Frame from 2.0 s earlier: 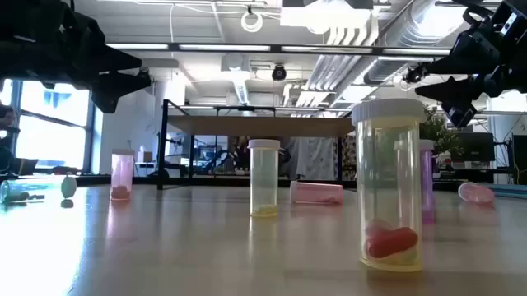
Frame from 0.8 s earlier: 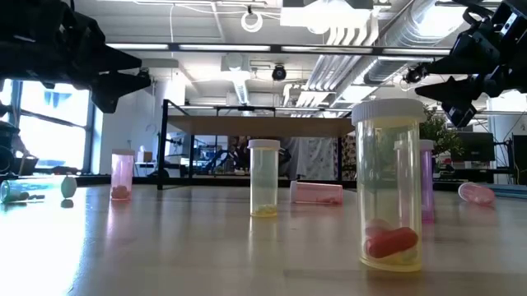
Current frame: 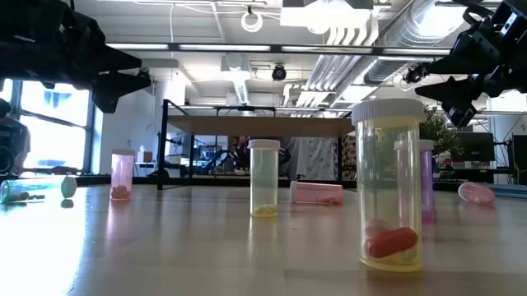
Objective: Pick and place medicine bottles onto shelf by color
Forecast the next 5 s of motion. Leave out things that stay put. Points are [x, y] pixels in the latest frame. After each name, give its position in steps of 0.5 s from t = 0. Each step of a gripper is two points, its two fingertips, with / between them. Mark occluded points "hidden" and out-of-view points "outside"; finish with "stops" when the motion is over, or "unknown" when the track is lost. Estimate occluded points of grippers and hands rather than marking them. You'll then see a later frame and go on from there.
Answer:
robot's right gripper: [423, 74]/[415, 93] [423, 75]/[415, 93] [421, 76]/[413, 94] [421, 75]/[413, 94] [418, 66]/[412, 87] [415, 19]/[407, 42] [409, 5]/[405, 30] [417, 12]/[410, 37] [438, 43]/[426, 67] [461, 63]/[439, 87] [470, 103]/[439, 122]

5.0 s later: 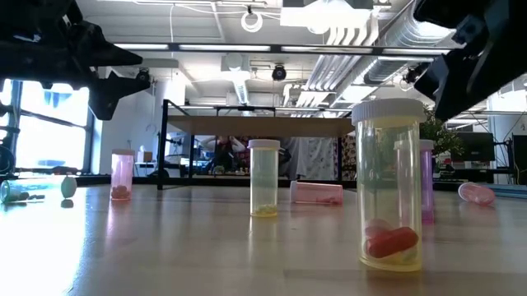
purple pill bottle: [415, 181] [415, 181] [413, 181] [410, 181] [368, 133] [272, 65] [267, 41] [299, 35] [314, 52] [318, 86] [321, 109]
robot's right gripper: [470, 103]/[439, 122] [441, 144]/[413, 152] [416, 156]/[393, 162] [407, 156]/[395, 161] [354, 107]/[349, 117] [262, 42]/[267, 50] [265, 32]/[271, 35] [295, 22]/[300, 23] [313, 56]/[318, 58] [319, 91]/[324, 93] [314, 105]/[318, 106]

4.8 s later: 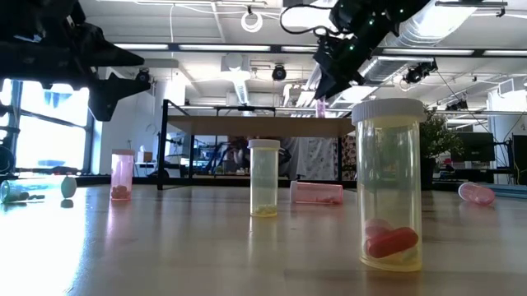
robot's left gripper: [153, 88]/[149, 68] [153, 88]/[149, 67] [153, 88]/[149, 67] [153, 88]/[149, 67] [155, 72]/[150, 50] [145, 52]/[136, 34] [141, 97]/[127, 86] [143, 134]/[130, 129] [141, 163]/[129, 162] [138, 170]/[132, 170] [145, 158]/[140, 155]
robot's right gripper: [315, 100]/[319, 101] [315, 107]/[319, 109] [314, 108]/[318, 109] [313, 107]/[320, 109] [316, 91]/[324, 94] [320, 57]/[327, 63] [318, 45]/[326, 52] stops

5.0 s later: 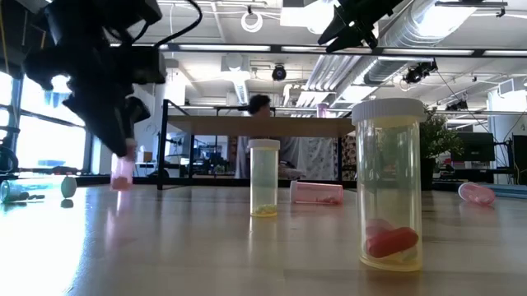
pink pill bottle: [124, 164] [167, 114] [210, 63] [207, 93] [207, 98] [209, 109] [210, 113] stops
robot's left gripper: [145, 158]/[140, 155] [206, 66]/[205, 62] [207, 61]/[209, 62] [206, 91]/[208, 92] [208, 89]/[210, 87] [209, 104]/[212, 102] [207, 108]/[211, 107] [207, 108]/[210, 107] [205, 109]/[211, 107] [203, 93]/[209, 90] [211, 70]/[214, 60]
robot's right gripper: [318, 45]/[325, 52] [318, 44]/[325, 52] [319, 46]/[327, 54] [319, 46]/[327, 55] [320, 47]/[327, 55] [320, 47]/[327, 55] [319, 45]/[326, 53] [318, 45]/[326, 52] [318, 45]/[326, 52] [317, 42]/[323, 51] [314, 26]/[319, 40]

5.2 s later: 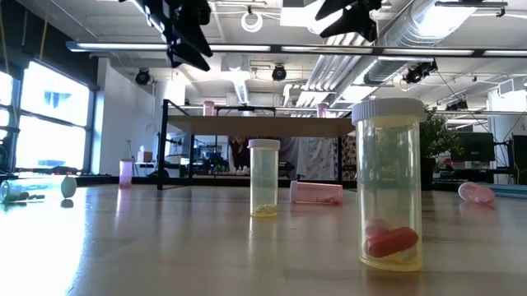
yellow pill bottle: [264, 178] [264, 178] [264, 178] [264, 178] [264, 178] [263, 171] [256, 138] [249, 106] [249, 78] [276, 71] [296, 73]
robot's left gripper: [208, 67]/[211, 55] [200, 50]/[197, 32] [194, 37]/[189, 16] [190, 33]/[185, 12] [188, 35]/[184, 13] [189, 36]/[185, 15] [188, 38]/[185, 18] [184, 44]/[181, 25] [187, 51]/[187, 40] [189, 59]/[192, 51] [186, 67]/[192, 60]
robot's right gripper: [315, 21]/[320, 36] [321, 16]/[328, 38] [301, 35]/[308, 63] [280, 87]/[281, 106] [260, 131]/[264, 143] [252, 150]/[258, 159] [252, 153]/[255, 158] [242, 123]/[247, 131] [248, 48]/[253, 57] [287, 30]/[291, 34] [290, 69]/[294, 72]

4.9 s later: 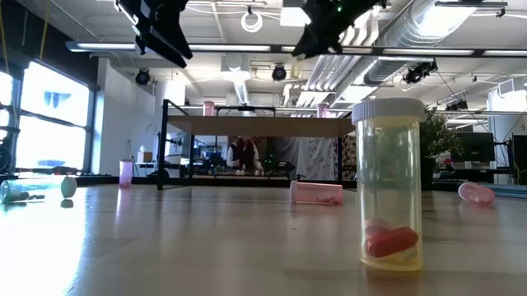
yellow pill bottle: [297, 66] [290, 103] [291, 109] [291, 113] stops
robot's left gripper: [186, 67]/[192, 60] [186, 67]/[192, 60] [185, 67]/[192, 60] [185, 67]/[192, 60] [186, 67]/[192, 60] [185, 67]/[192, 60] [174, 75]/[181, 67] [120, 95]/[126, 85] [54, 135]/[62, 127] [31, 174]/[43, 168] [24, 200]/[35, 201]
robot's right gripper: [292, 57]/[296, 60] [285, 93]/[289, 95] [286, 101]/[289, 103] [284, 106]/[287, 107] [283, 106]/[287, 107] [280, 100]/[285, 103] [282, 96]/[287, 98] [274, 62]/[279, 66] [269, 57]/[274, 61] [264, 52]/[269, 57] [263, 51]/[268, 57]

